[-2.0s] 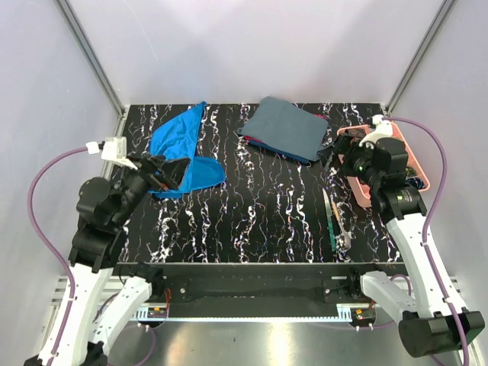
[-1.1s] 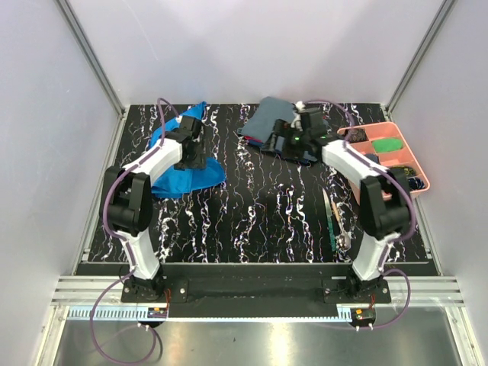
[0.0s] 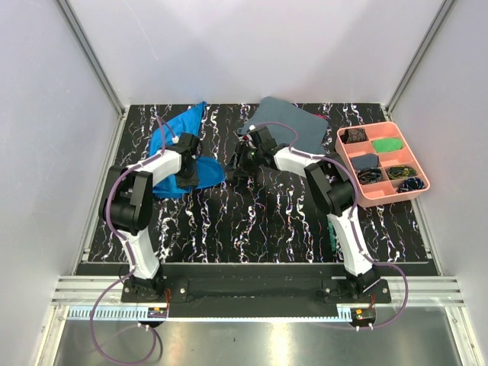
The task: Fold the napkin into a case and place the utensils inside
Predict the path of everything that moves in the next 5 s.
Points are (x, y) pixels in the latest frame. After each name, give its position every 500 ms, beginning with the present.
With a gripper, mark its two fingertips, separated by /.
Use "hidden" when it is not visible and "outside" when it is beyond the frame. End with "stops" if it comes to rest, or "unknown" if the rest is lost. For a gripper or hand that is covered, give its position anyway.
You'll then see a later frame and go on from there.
blue napkin: (182, 157) (182, 158) (182, 158) (184, 159) (190, 161) (205, 167) (195, 182) (211, 191) (197, 160) (191, 145) (204, 180)
robot's left gripper: (187, 188)/(192, 188) (190, 188)/(190, 188) (191, 189)/(196, 188) (192, 191)/(192, 191) (182, 174)/(182, 174) (133, 127)/(133, 127) (64, 164)/(64, 164) (85, 158)/(85, 158) (104, 137)/(104, 137) (63, 154)/(63, 154) (76, 148)/(76, 148)
robot's right gripper: (225, 171)/(233, 175) (217, 172)/(223, 175) (219, 180)/(219, 180) (222, 184)/(222, 184) (229, 177)/(229, 177) (244, 124)/(244, 124) (296, 141)/(296, 141) (270, 127)/(270, 127) (263, 108)/(263, 108) (282, 108)/(282, 108) (271, 101)/(271, 101)

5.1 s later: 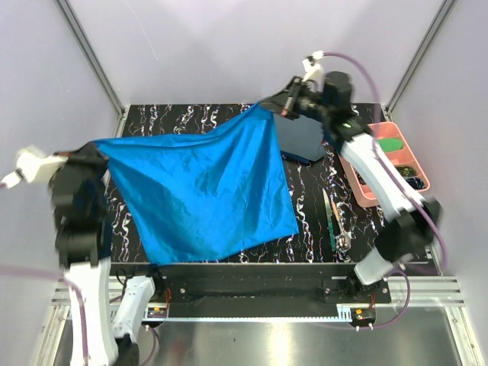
blue napkin: (207, 191) (198, 185) (197, 179) (194, 178) (193, 178) (191, 178) stops
robot's left gripper: (90, 141)/(90, 141) (109, 163)/(115, 153) (131, 171)/(140, 158) (165, 198)/(175, 187) (161, 188)/(170, 178) (143, 189)/(155, 179) (146, 242)/(150, 233) (145, 256)/(149, 245) (152, 258)/(154, 248) (153, 250)/(153, 248) (152, 240)/(152, 240)
robot's right gripper: (261, 104)/(261, 104) (234, 115)/(243, 124) (244, 124)/(259, 130) (252, 172)/(262, 172) (259, 179)/(267, 179) (249, 182)/(270, 184) (257, 184)/(278, 187) (257, 183)/(278, 186) (257, 183)/(278, 186) (259, 185)/(280, 187) (270, 193)/(287, 195)

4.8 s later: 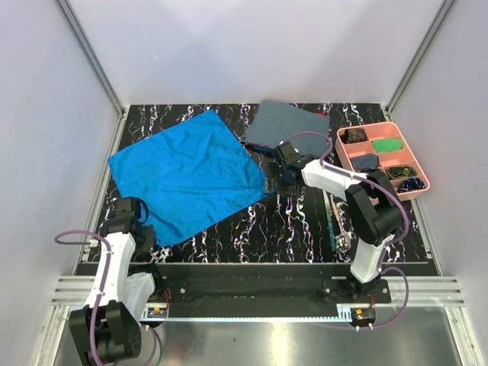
blue napkin: (188, 177) (188, 177) (188, 176) (188, 174) (189, 172) (197, 180) (198, 184) (199, 187) (201, 173) (198, 175) (196, 179)
robot's left gripper: (153, 243)/(153, 243) (152, 240)/(152, 240) (151, 238)/(151, 238) (148, 232)/(148, 232) (129, 214)/(129, 214) (75, 194)/(75, 194) (69, 179)/(69, 179) (106, 138)/(106, 138) (132, 132)/(132, 132) (128, 153)/(128, 153) (125, 176)/(125, 176)
robot's right gripper: (267, 193)/(286, 195) (270, 188)/(284, 189) (268, 190)/(278, 190) (271, 189)/(271, 189) (270, 166)/(270, 166) (283, 148)/(283, 148) (293, 129)/(293, 129) (263, 117)/(263, 117) (261, 115)/(261, 115) (260, 156)/(260, 156) (254, 176)/(254, 176)

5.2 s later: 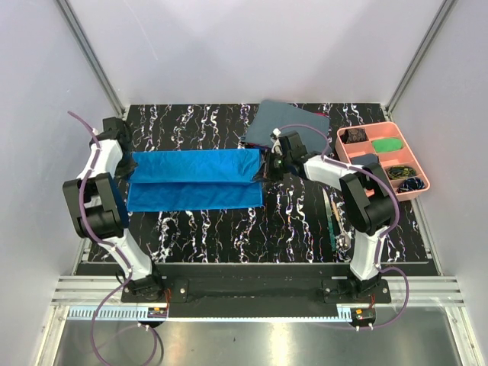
robot's left gripper: (126, 178)/(126, 178) (131, 197)/(131, 197) (131, 197)/(131, 197) (131, 198)/(131, 198) stops
robot's right gripper: (254, 180)/(254, 180) (256, 189)/(256, 189) (258, 198)/(258, 198) (258, 199)/(258, 199) (258, 199)/(258, 199) (257, 203)/(257, 203) stops

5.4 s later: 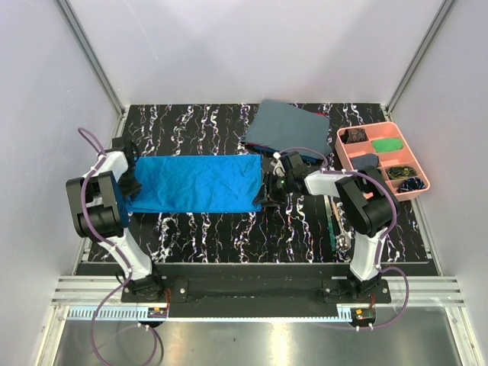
blue napkin: (195, 184) (202, 187) (208, 189) (214, 192) (220, 193) (225, 194) (230, 194) (230, 194) (230, 194) (230, 196) (233, 197)
robot's left gripper: (124, 203)/(130, 200) (121, 190)/(126, 187) (149, 187)/(151, 185) (170, 189)/(174, 187) (217, 199)/(220, 198) (249, 202)/(252, 202) (247, 207)/(250, 207) (245, 204)/(248, 204) (238, 199)/(243, 198) (208, 187)/(217, 184) (214, 200)/(223, 198)
robot's right gripper: (254, 203)/(259, 205) (253, 193)/(263, 195) (252, 202)/(255, 203) (276, 213)/(284, 215) (287, 192)/(309, 197) (296, 200)/(305, 201) (294, 196)/(303, 198) (289, 194)/(299, 195) (288, 190)/(295, 191) (296, 191)/(296, 191) (295, 199)/(307, 200)

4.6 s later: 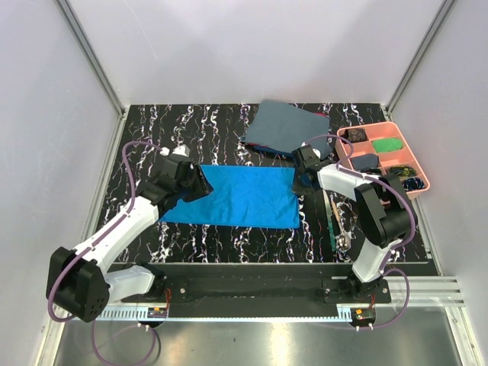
blue napkin: (230, 196) (233, 197) (232, 198) (230, 198) (239, 199) (243, 199) (247, 200) stops
robot's left gripper: (203, 192)/(212, 188) (218, 201)/(228, 199) (219, 199)/(228, 197) (209, 195)/(219, 193) (199, 195)/(209, 192) (199, 201)/(208, 198) (195, 200)/(207, 196) (181, 211)/(188, 209) (175, 218)/(181, 216) stops
robot's right gripper: (298, 193)/(298, 193) (296, 203)/(310, 205) (295, 208)/(306, 210) (295, 206)/(295, 206) (308, 207)/(308, 207) (315, 201)/(315, 201) (308, 207)/(315, 208) (308, 209)/(325, 212) (308, 210)/(321, 213) (310, 216)/(323, 220) (316, 225)/(325, 228)

